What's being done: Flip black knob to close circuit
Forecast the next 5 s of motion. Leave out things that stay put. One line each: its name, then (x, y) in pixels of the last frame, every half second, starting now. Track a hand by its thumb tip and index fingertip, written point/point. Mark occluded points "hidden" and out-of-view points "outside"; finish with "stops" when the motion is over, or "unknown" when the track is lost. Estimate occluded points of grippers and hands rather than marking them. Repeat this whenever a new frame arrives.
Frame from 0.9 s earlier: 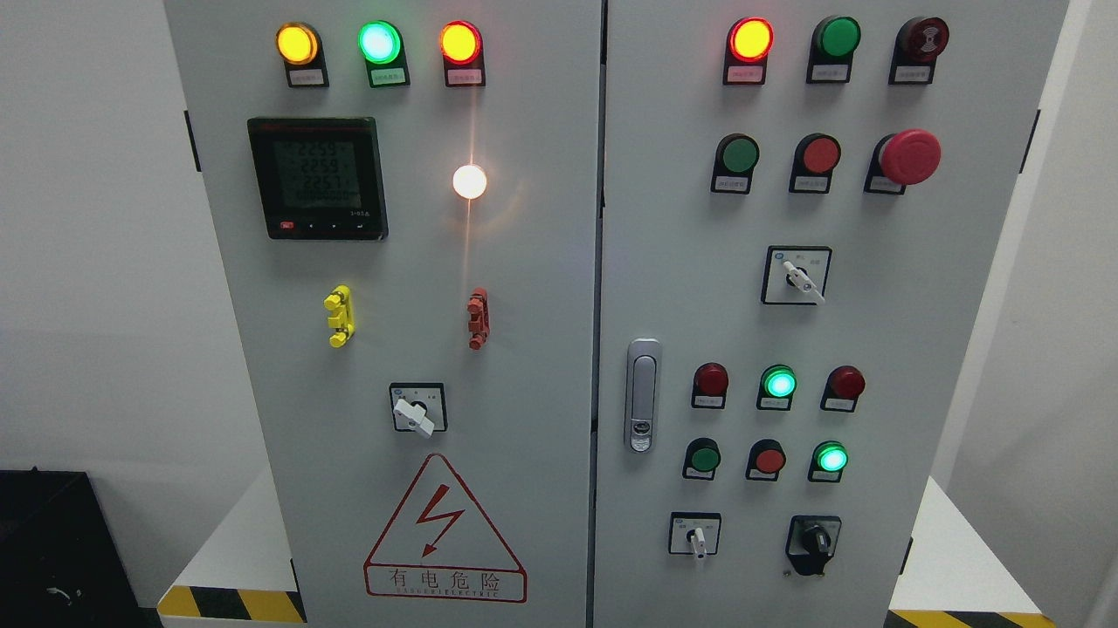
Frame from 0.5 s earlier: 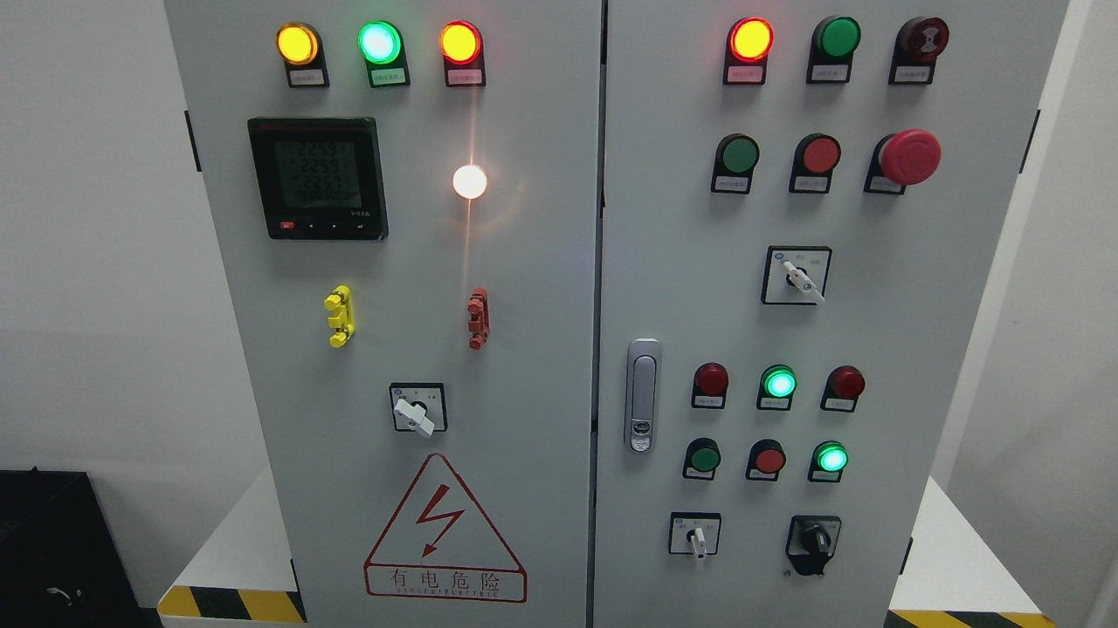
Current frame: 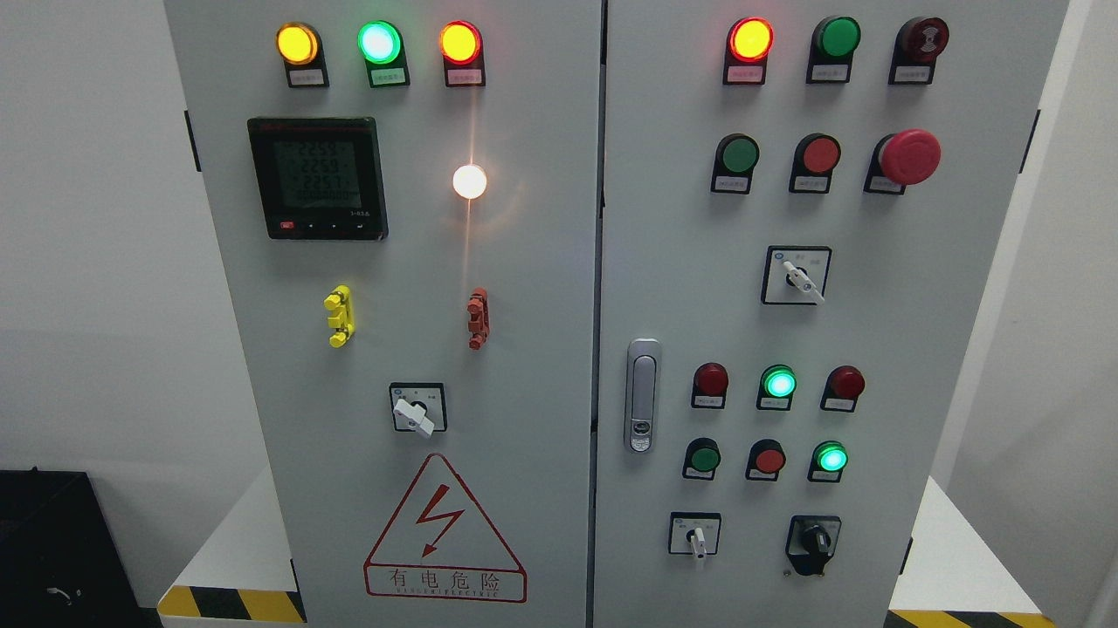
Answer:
grey robot hand: outside outside outside outside outside outside (772, 576)/(838, 577) (775, 568)/(843, 571) (787, 560)/(853, 564) (796, 559)/(862, 563) (798, 560)/(866, 565)

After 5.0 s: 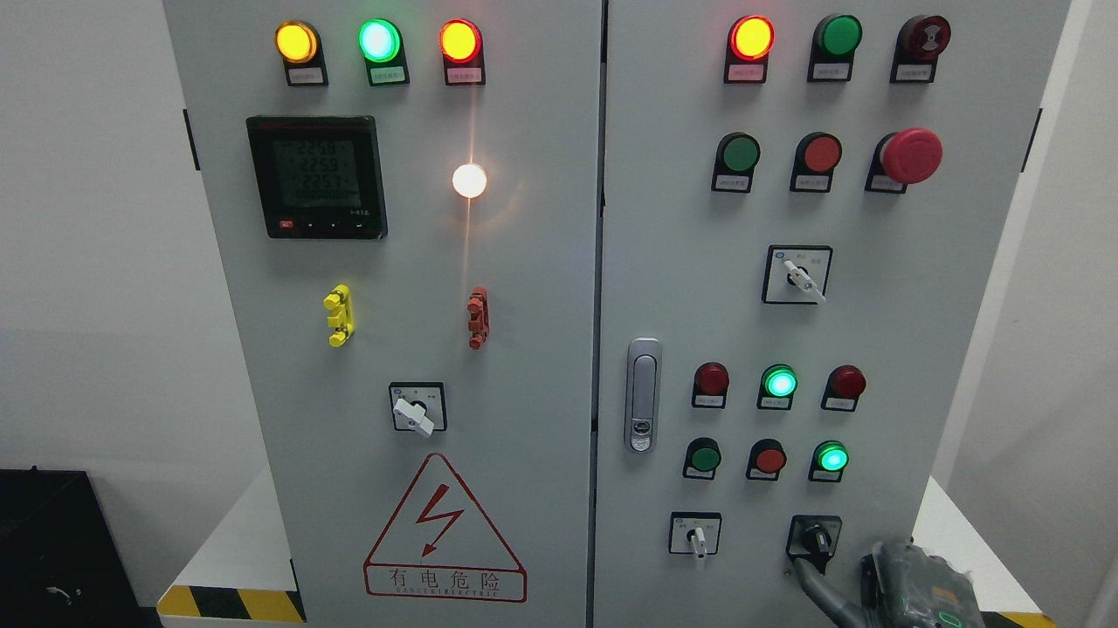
grey robot hand: (798, 560)/(866, 565) (801, 563)/(872, 565) (807, 563)/(878, 565) (813, 563)/(883, 565) (818, 565)/(888, 565) (822, 565)/(892, 565) (816, 563)/(886, 563) outside outside outside outside

